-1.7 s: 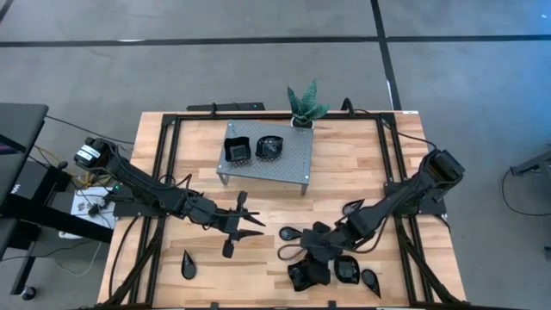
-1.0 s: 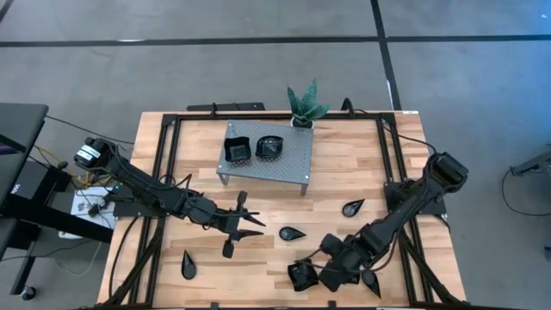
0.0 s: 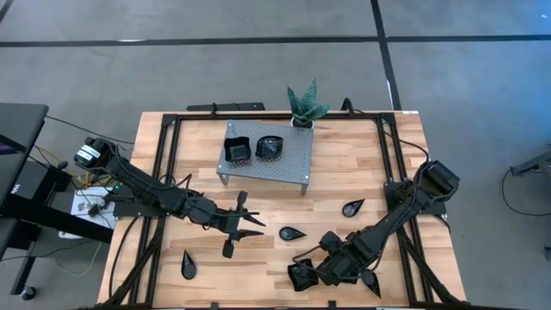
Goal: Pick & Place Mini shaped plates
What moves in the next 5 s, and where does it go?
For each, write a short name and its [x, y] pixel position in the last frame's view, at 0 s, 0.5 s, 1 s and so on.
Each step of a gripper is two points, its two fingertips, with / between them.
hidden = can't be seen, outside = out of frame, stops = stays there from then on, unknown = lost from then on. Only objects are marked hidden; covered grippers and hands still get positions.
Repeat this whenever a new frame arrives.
black square mini dish: hidden hidden hidden hidden hidden hidden hidden hidden hidden [290, 212] [284, 192]
robot's left gripper: [266, 227]/[264, 234] [266, 227]/[264, 234] [266, 227]/[264, 234] [266, 227]/[264, 234] [266, 227]/[264, 234] [266, 227]/[264, 234] [266, 227]/[264, 234] [263, 238]/[260, 245] [272, 235]/[268, 243] [279, 221]/[277, 230] [252, 205]/[251, 216]
robot's right gripper: [330, 265]/[335, 260] [333, 269]/[338, 264] [333, 270]/[338, 265] [328, 275]/[332, 270] [327, 277]/[331, 272] [327, 277]/[331, 271] [333, 276]/[334, 274] [322, 273]/[322, 273] [300, 238]/[300, 238] [292, 226]/[292, 226] [280, 193]/[280, 193]

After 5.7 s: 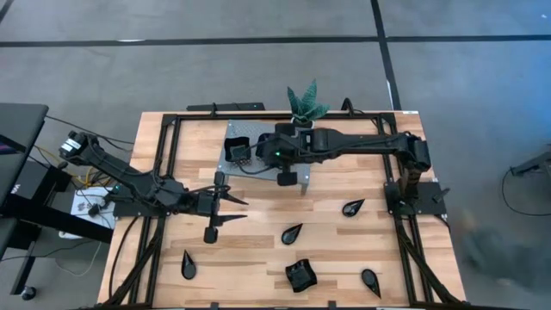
black teardrop mini dish: [291, 234] [291, 234] [291, 234] [291, 234] [291, 234] [291, 234] [291, 234] [290, 234] [286, 231] [283, 226] hidden
robot's right gripper: [273, 156]/[273, 156] [274, 154]/[274, 152] [278, 175]/[277, 167] [295, 239]/[293, 231] [298, 248]/[296, 241] [298, 242]/[295, 235] [297, 242]/[294, 235] [293, 239]/[289, 234] [289, 236]/[286, 232] [283, 234]/[283, 234] [295, 203]/[295, 203]

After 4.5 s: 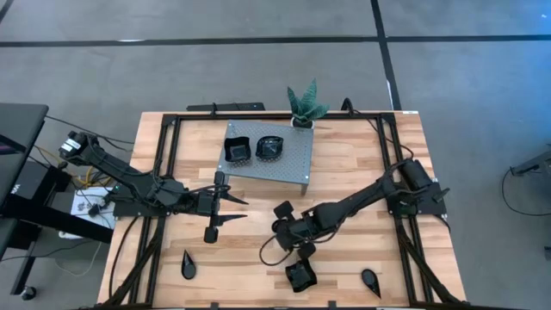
black teardrop mini dish: [283, 226] hidden hidden hidden hidden [293, 164] stops
robot's right gripper: [283, 234]/[283, 234] [295, 203]/[295, 203] [299, 172]/[299, 172] [294, 169]/[294, 168] [294, 175]/[291, 171] [307, 205]/[305, 200] [350, 227]/[349, 222] [358, 217]/[356, 213] [355, 218]/[353, 213] [354, 210]/[352, 206] [350, 207]/[350, 206]

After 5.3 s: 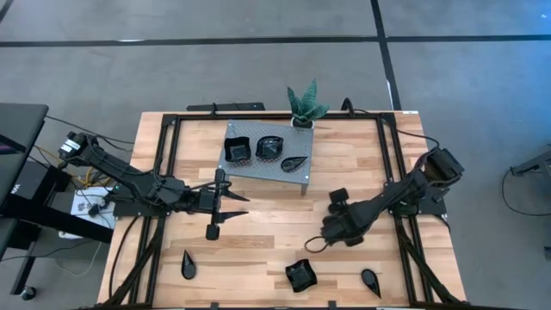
black teardrop mini dish: [339, 208] [312, 192] [294, 162] hidden hidden [294, 161] stops
robot's left gripper: [250, 201]/[249, 212] [250, 201]/[249, 212] [250, 201]/[249, 212] [250, 201]/[249, 212] [250, 201]/[249, 212] [250, 201]/[249, 212] [250, 202]/[249, 212] [250, 202]/[249, 213] [251, 196]/[250, 207] [252, 189]/[252, 200] [252, 189]/[252, 200]
robot's right gripper: [341, 214]/[341, 214] [304, 191]/[304, 191] [296, 165]/[296, 165] [295, 167]/[295, 166] [295, 167]/[294, 164] [293, 175]/[291, 171] [332, 239]/[332, 234] [358, 290]/[361, 286] [365, 290]/[369, 287] [366, 288]/[370, 285] [364, 284]/[367, 281]

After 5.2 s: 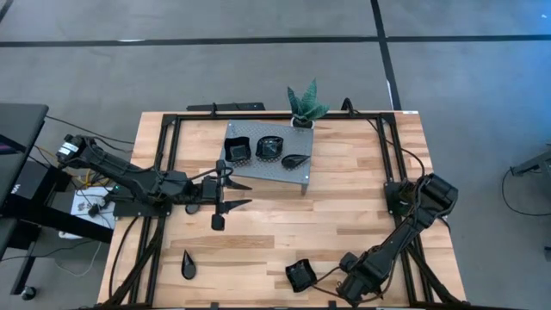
black teardrop mini dish: [370, 282] hidden hidden [297, 189] hidden hidden hidden hidden [294, 158] stops
robot's left gripper: [252, 189]/[252, 200] [252, 189]/[252, 200] [253, 190]/[252, 201] [252, 193]/[252, 203] [252, 194]/[252, 204] [252, 194]/[252, 204] [252, 193]/[252, 203] [253, 209]/[251, 219] [258, 215]/[257, 223] [215, 211]/[220, 217] [194, 203]/[200, 207]
robot's right gripper: [366, 287]/[368, 284] [360, 282]/[360, 282] [314, 219]/[314, 219] [302, 174]/[302, 174] [295, 167]/[295, 167] [294, 165]/[293, 163] [293, 177]/[291, 173] [316, 208]/[315, 202] [333, 222]/[332, 217] [331, 205]/[331, 200] [331, 207]/[331, 202]

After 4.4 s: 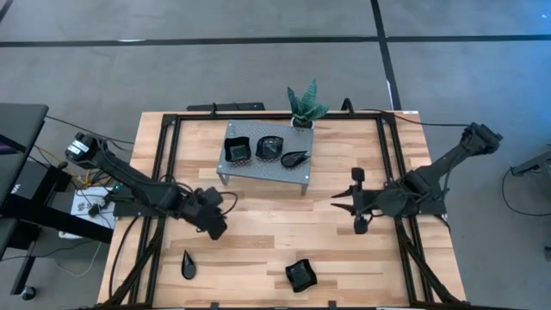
black teardrop mini dish: hidden hidden hidden hidden [261, 206] [292, 164] [294, 155] [294, 158] stops
robot's left gripper: [223, 211]/[226, 218] [197, 202]/[203, 207] [192, 202]/[197, 206] [209, 211]/[209, 211] [264, 233]/[264, 233] [295, 157]/[295, 157] [297, 157]/[297, 157] [298, 164]/[298, 164] [298, 166]/[298, 166] [295, 164]/[295, 164] [290, 166]/[290, 166]

